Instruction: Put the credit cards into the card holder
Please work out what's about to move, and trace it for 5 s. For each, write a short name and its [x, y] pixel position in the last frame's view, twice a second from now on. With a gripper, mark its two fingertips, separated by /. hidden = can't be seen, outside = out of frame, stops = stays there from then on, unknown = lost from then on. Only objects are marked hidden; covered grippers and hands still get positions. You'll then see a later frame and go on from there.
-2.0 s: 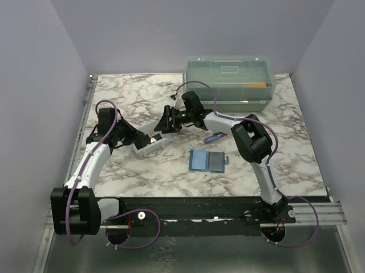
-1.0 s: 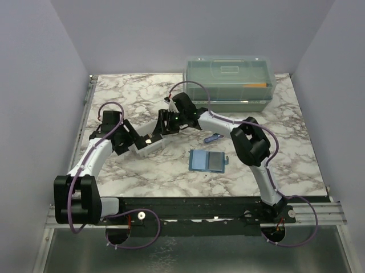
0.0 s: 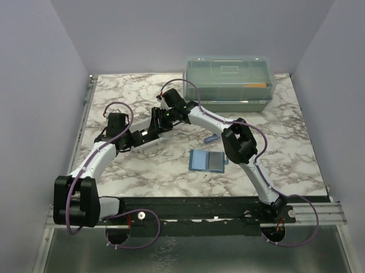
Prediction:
robot's right gripper: [148, 133]/[156, 134] [149, 134]/[160, 133] [150, 134]/[163, 133] [149, 138]/[162, 137] [153, 140]/[160, 140] [152, 138]/[155, 138] [150, 137]/[157, 136] [150, 138]/[156, 138] [148, 139]/[150, 139] [146, 139]/[148, 139] [147, 138]/[147, 138]

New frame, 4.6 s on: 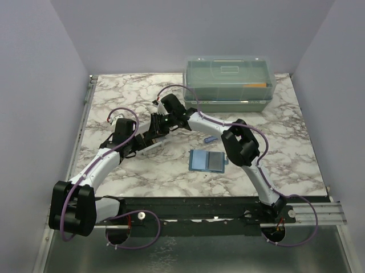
black credit card: [149, 136] [151, 131] [159, 125] [190, 130] [201, 164] [200, 165] [199, 166] [196, 154] [198, 155] [202, 158] [203, 159]
robot's left gripper: [135, 146]/[137, 145] [135, 146]/[137, 145] [132, 149]/[138, 146] [132, 144]/[144, 137] [178, 141]/[185, 141] [194, 166]/[197, 167] [196, 169]/[196, 169] [195, 158]/[195, 158] [200, 160]/[200, 160] [203, 161]/[203, 161] [204, 164]/[204, 164]
robot's right gripper: [146, 139]/[147, 140] [146, 130]/[146, 130] [157, 119]/[157, 119] [197, 121]/[197, 121] [202, 156]/[202, 156] [200, 156]/[200, 156] [199, 156]/[199, 156] [209, 140]/[218, 142] [218, 153]/[222, 154] [221, 159]/[223, 159] [221, 159]/[223, 160]

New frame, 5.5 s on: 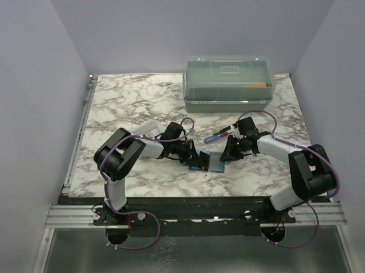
robot's left gripper: [204, 165]/[204, 165] [203, 167]/[203, 167] [203, 164]/[203, 164] [201, 170]/[201, 170] [204, 166]/[204, 166] [204, 163]/[204, 163] [205, 162]/[205, 162] [206, 164]/[208, 163] [205, 163]/[218, 163] [203, 162]/[217, 164] [195, 158]/[210, 158]

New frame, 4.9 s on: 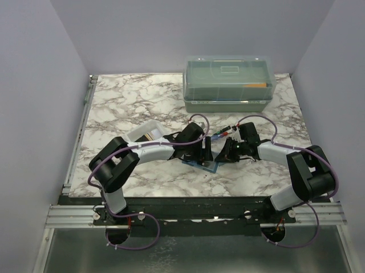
black credit card: [208, 161] [208, 160] [209, 163] [211, 164] [212, 164] [214, 164] stops
robot's left gripper: [197, 158]/[211, 159] [195, 155]/[209, 156] [205, 161]/[217, 160] [200, 161]/[214, 161] [206, 161]/[219, 161] [204, 159]/[219, 160] [189, 161]/[204, 161] [189, 158]/[200, 158] [190, 158]/[196, 158] [181, 151]/[199, 152] [128, 141]/[142, 126]
robot's right gripper: [216, 160]/[217, 160] [216, 160]/[217, 160] [216, 160]/[217, 160] [217, 160]/[219, 161] [217, 160]/[219, 161] [218, 160]/[223, 162] [217, 162]/[225, 164] [217, 163]/[225, 164] [218, 161]/[227, 163] [211, 142]/[220, 143] [187, 121]/[195, 121]

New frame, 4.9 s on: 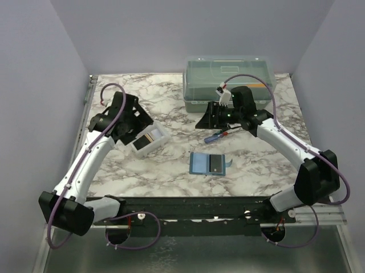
robot's left gripper: [137, 137]/[153, 124] [123, 146]/[137, 136] [131, 145]/[133, 143] [134, 141]/[135, 140] [132, 148]/[134, 147] [133, 145]/[135, 144] [133, 145]/[135, 144] [133, 145]/[135, 144] [135, 145]/[136, 144] [140, 143]/[141, 142] [140, 147]/[141, 146]
robot's right gripper: [196, 127]/[204, 127] [161, 114]/[169, 114] [155, 125]/[159, 126] [149, 132]/[154, 132] [148, 143]/[155, 144] [144, 146]/[149, 146] [143, 146]/[149, 145] [139, 146]/[145, 146] [143, 149]/[148, 148] [147, 146]/[156, 143] [155, 128]/[158, 127]

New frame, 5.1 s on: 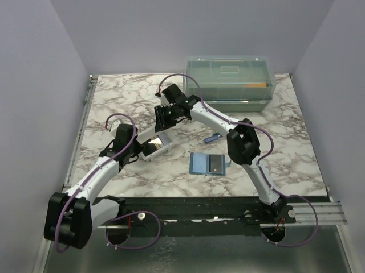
robot's right gripper: [155, 131]/[160, 130] [154, 138]/[163, 137] [149, 150]/[155, 149] [144, 148]/[148, 147] [148, 146]/[149, 146] [145, 148]/[148, 148] [145, 150]/[150, 150] [152, 152]/[157, 153] [151, 148]/[158, 148] [152, 146]/[161, 145] [148, 150]/[152, 151]

